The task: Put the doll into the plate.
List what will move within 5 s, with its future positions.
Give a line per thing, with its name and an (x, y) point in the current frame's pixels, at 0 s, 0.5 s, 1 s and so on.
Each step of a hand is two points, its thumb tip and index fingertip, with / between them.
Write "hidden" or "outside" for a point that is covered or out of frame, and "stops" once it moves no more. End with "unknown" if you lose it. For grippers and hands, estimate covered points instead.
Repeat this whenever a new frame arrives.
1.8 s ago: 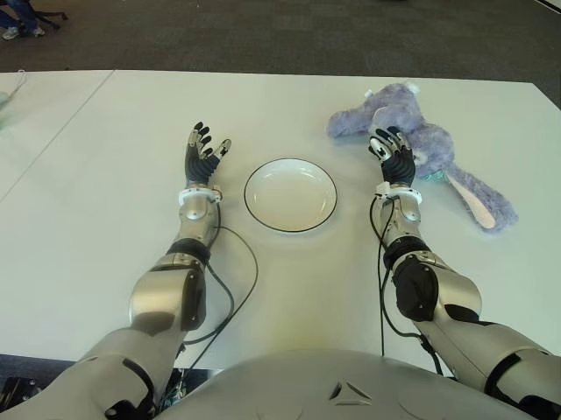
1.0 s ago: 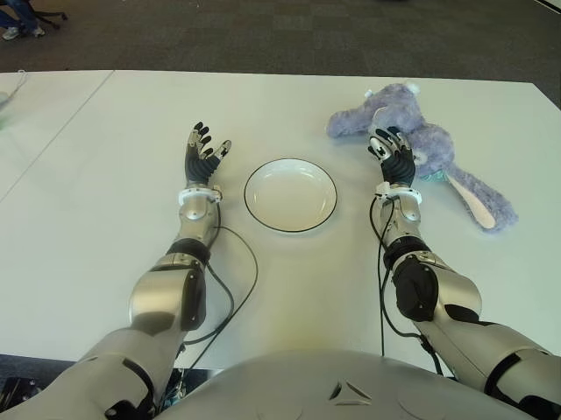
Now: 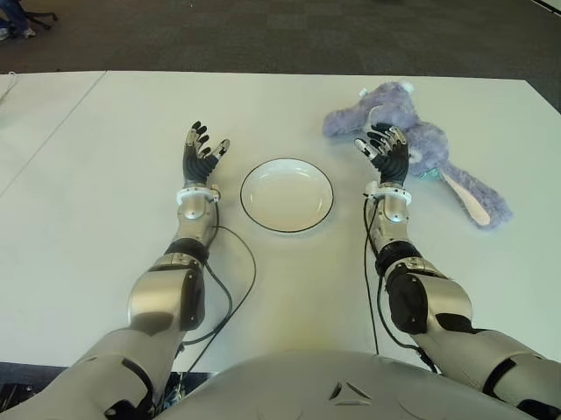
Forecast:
right robot hand: (357, 141)/(379, 125) (375, 133)/(391, 116) (393, 124)/(403, 108) (388, 124)/(415, 90) (347, 131)/(395, 80) (357, 121)/(398, 76) (383, 119)/(412, 79) (406, 101)/(435, 56) (414, 91)/(443, 45) (411, 114)/(432, 73) (405, 127)/(425, 90)

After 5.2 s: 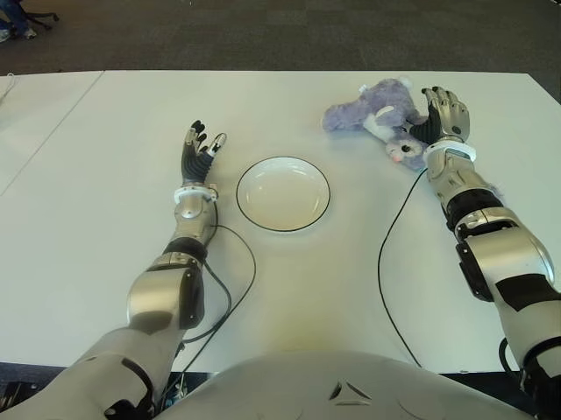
purple plush bunny doll: (410, 136) (396, 136) (381, 137) (375, 139) (370, 141) stops
right robot hand: (403, 127)/(424, 90) (378, 138)/(402, 106) (361, 142)/(384, 111) (354, 146)/(377, 115) (349, 147)/(373, 118) (357, 138)/(381, 110) (364, 128)/(388, 103) (384, 104)/(403, 79) (407, 69)/(420, 38) (404, 59)/(413, 27) (373, 86)/(379, 58)

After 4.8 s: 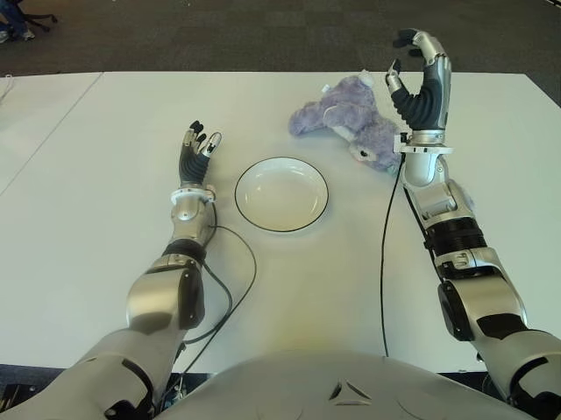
purple plush bunny doll: (370, 137) (370, 137) (372, 138) (374, 138) (379, 136) (386, 133) (389, 127) stops
right robot hand: (397, 61)/(400, 33) (337, 123)/(349, 94) (333, 136)/(345, 104) (329, 148)/(341, 113) (336, 147)/(347, 112) (343, 147)/(353, 111) (349, 137)/(361, 93) (349, 136)/(362, 89) (353, 135)/(366, 87) (370, 132)/(384, 87) (387, 129)/(401, 87)

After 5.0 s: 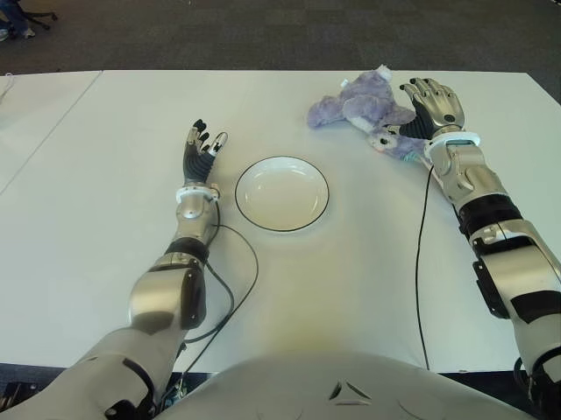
right robot hand: (387, 129)/(401, 87) (385, 134)/(404, 93) (384, 138)/(408, 99) (387, 136)/(411, 100) (387, 132)/(407, 98) (373, 137)/(392, 104) (373, 135)/(392, 104) (373, 134)/(392, 103) (375, 136)/(392, 106) (377, 141)/(396, 109) (377, 143)/(398, 111)

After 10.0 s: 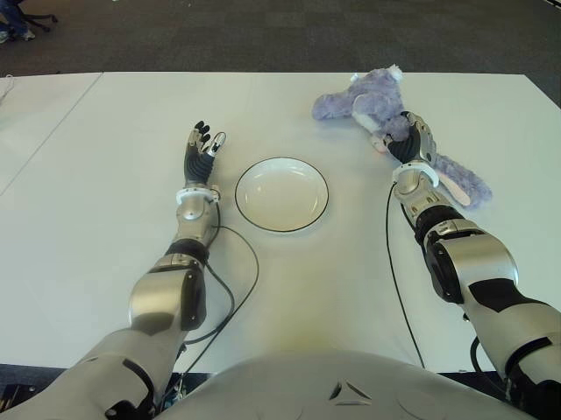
purple plush bunny doll: (394, 129) (388, 129) (383, 129) (373, 124) (361, 123) (360, 135) stops
right robot hand: (387, 136)/(401, 113) (382, 135)/(394, 112) (378, 134)/(389, 110) (372, 129)/(380, 103) (369, 114)/(369, 90) (377, 95)/(368, 80) (372, 92)/(365, 78) (371, 87)/(362, 78) (361, 99)/(358, 88) (345, 123)/(356, 91) (344, 138)/(358, 103)

